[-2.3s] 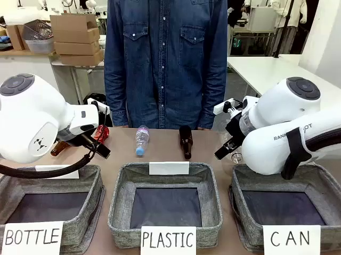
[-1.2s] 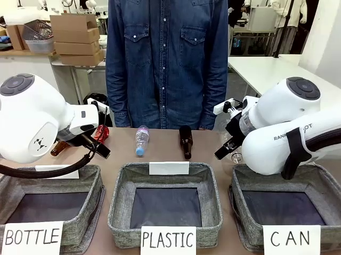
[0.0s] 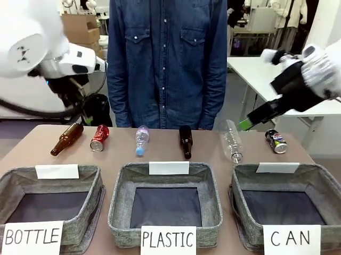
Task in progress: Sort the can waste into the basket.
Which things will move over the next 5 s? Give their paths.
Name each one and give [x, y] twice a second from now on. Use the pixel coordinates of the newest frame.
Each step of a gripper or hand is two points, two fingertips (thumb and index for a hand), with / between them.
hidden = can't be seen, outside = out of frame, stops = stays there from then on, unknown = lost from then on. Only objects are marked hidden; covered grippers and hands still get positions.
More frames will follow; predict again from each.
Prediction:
brown glass bottle: [68, 138] [68, 138] [68, 138] [68, 138] [68, 138] [68, 138] [68, 138] [66, 140] [123, 98] [111, 118] [98, 138]
hand on the left: outside outside outside outside outside outside [129, 101]/[129, 111] [77, 138]/[60, 141] [131, 90]/[121, 104] [120, 109]/[107, 123] [109, 127]/[92, 143]
robot's left gripper: [90, 123]/[73, 109] [87, 107]/[62, 93] [88, 104]/[65, 88] [97, 82]/[75, 75] [88, 87]/[74, 104] [92, 112]/[78, 131] [88, 91]/[77, 112] [88, 94]/[78, 115] stops
robot's right gripper: [260, 119]/[241, 126] [284, 131]/[278, 113] [278, 132]/[268, 120] [281, 131]/[271, 119] [281, 131]/[271, 119] [281, 131]/[271, 118] [281, 131]/[271, 118] [281, 131]/[271, 119] [308, 127]/[285, 129] [332, 124]/[306, 128] [317, 122]/[296, 125]

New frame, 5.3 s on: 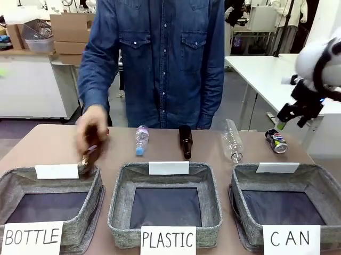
brown glass bottle: [91, 150] [72, 171] [52, 192] [40, 205] [38, 206] stops
large clear plastic bottle: [231, 141] [231, 141] [231, 141] [231, 141] [231, 141] [231, 141] [231, 141] [232, 141] [233, 141] [213, 97] [179, 24]
black Pepsi can: [276, 141] [276, 141] [276, 141] [277, 138] [279, 131] [282, 123] [287, 121] [295, 127] [304, 134] [296, 160] [278, 200]
hand on the left: [103, 139]/[84, 154] [102, 130]/[87, 141] [101, 121]/[89, 128] [101, 116]/[91, 120] outside outside outside outside outside outside outside
hand on the right: outside outside outside outside outside outside outside outside [216, 136]/[235, 138] [209, 96]/[210, 103] [196, 29]/[169, 45]
robot's left gripper: [13, 78]/[4, 101] outside outside outside outside outside outside [55, 122]/[43, 148] stops
robot's right gripper: [298, 127]/[279, 128] [288, 136]/[270, 137] [279, 139]/[262, 140] [272, 143]/[269, 143] [274, 144]/[268, 144] [275, 140]/[268, 140] [289, 113]/[282, 113] [309, 115]/[306, 116] [298, 133]/[300, 136] [297, 144]/[302, 148] [300, 143]/[308, 150]

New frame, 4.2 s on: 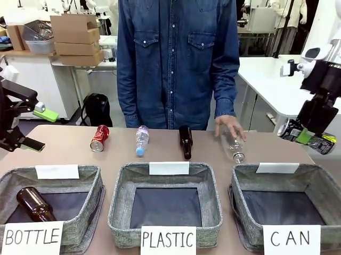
large clear plastic bottle: [233, 141] [199, 68] [173, 47] [159, 105] [154, 171] [165, 203] [169, 203] stops
black Pepsi can: [307, 137] [289, 176] [277, 203] [275, 210] [273, 215] stops
hand on the left: outside outside outside outside [136, 128]/[133, 135] [135, 128]/[132, 136] outside outside outside [135, 127]/[131, 131] [143, 134]/[137, 137]
hand on the right: [216, 136]/[235, 138] [204, 69]/[194, 79] [189, 47]/[168, 61] [173, 92]/[166, 103] [156, 152]/[165, 165] [165, 157]/[171, 168] [188, 132]/[191, 137] [199, 131]/[202, 137] outside outside outside
robot's left gripper: [54, 120]/[43, 147] [54, 120]/[43, 147] [54, 120]/[43, 147] [54, 120]/[43, 147] [54, 120]/[43, 147] [55, 120]/[43, 147] [55, 120]/[43, 147] [55, 121]/[43, 147] [64, 130]/[34, 139] [67, 132]/[36, 136] [80, 128]/[53, 131]
robot's right gripper: [296, 140]/[299, 142] [298, 139]/[308, 147] [300, 141]/[310, 149] [297, 134]/[307, 137] [299, 105]/[306, 82] [298, 112]/[308, 92] stops

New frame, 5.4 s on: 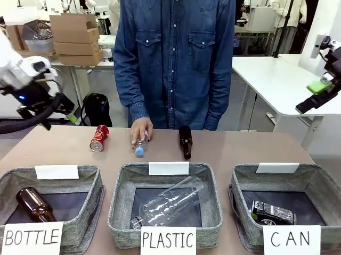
small plastic bottle with blue cap: [142, 140] [152, 88] [154, 80] [146, 137] [138, 194] [136, 204] stops
dark brown glass bottle: [186, 141] [186, 141] [186, 141] [186, 141] [186, 141] [186, 141] [186, 141] [186, 141] [186, 141] [186, 141] [179, 109]
hand on the left: [150, 140]/[142, 141] [149, 82]/[157, 95] [150, 69]/[162, 90] [152, 124]/[153, 144] [155, 180]/[144, 198] [155, 144]/[146, 151] [146, 129]/[141, 134] outside outside outside outside
hand on the right: outside outside outside outside [207, 131]/[210, 137] outside outside outside outside [180, 113]/[180, 119] [177, 90]/[172, 101]
robot's left gripper: [75, 123]/[52, 129] [44, 123]/[21, 132] [80, 121]/[62, 129] [44, 108]/[27, 122] [35, 113]/[18, 129] [38, 111]/[21, 127] [47, 119]/[29, 133] [96, 137]/[77, 143] [104, 140]/[85, 142] [107, 145]/[95, 146] [105, 145]/[95, 146]

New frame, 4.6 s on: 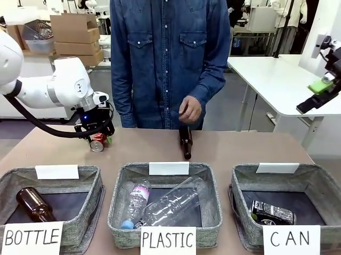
brown glass bottle: [37, 206] [37, 206] [37, 206] [37, 206] [37, 206] [37, 206] [37, 206] [37, 206] [35, 207] [32, 208] [30, 209]
red soda can: [100, 138] [98, 137] [91, 133] [53, 127] [16, 124] [10, 109] hidden hidden hidden hidden [53, 104]
dark brown glass bottle: [186, 141] [177, 101] [172, 53] [172, 23] [166, 23] [156, 25] [87, 116] [64, 191] [61, 204] [58, 203] [57, 203]
hand on the left: outside outside outside outside [160, 17]/[169, 32] [156, 17]/[164, 30] [98, 111]/[78, 125] [76, 181]/[62, 196] outside outside outside
hand on the right: [180, 113]/[180, 119] [177, 85]/[170, 97] [177, 51]/[163, 62] [182, 27]/[167, 28] [180, 41]/[173, 43] [185, 104]/[186, 109] [201, 126]/[204, 131] [203, 128]/[207, 132] [200, 128]/[203, 133] [195, 129]/[199, 135] [193, 130]/[196, 137]
robot's left gripper: [107, 144]/[93, 145] [105, 145]/[95, 146] [98, 141]/[88, 142] [58, 129]/[50, 128] [17, 139]/[14, 138] [20, 136]/[22, 137] outside outside outside [14, 112]/[14, 112] [23, 113]/[24, 113]

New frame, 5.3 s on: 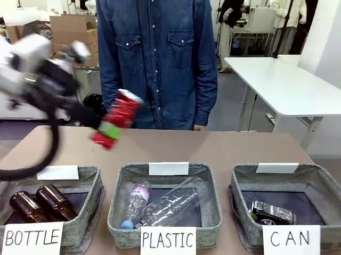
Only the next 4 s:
red soda can: [117, 119] [223, 135] [282, 163] [282, 172] [274, 189] [265, 204] [258, 205] stops
black Pepsi can: [273, 215] [273, 215] [273, 215] [273, 215] [276, 215] [281, 212] [289, 207] stops
robot's left gripper: [108, 133]/[108, 132] [228, 147]/[225, 144] [286, 190]/[280, 182] [280, 191]/[275, 182] [281, 181]/[273, 170] [285, 180]/[271, 163] [234, 147]/[224, 139] [113, 96]/[105, 112] [63, 59]/[65, 91]
robot's right gripper: outside outside outside outside outside outside outside [296, 90]/[302, 67] [238, 82]/[239, 50]

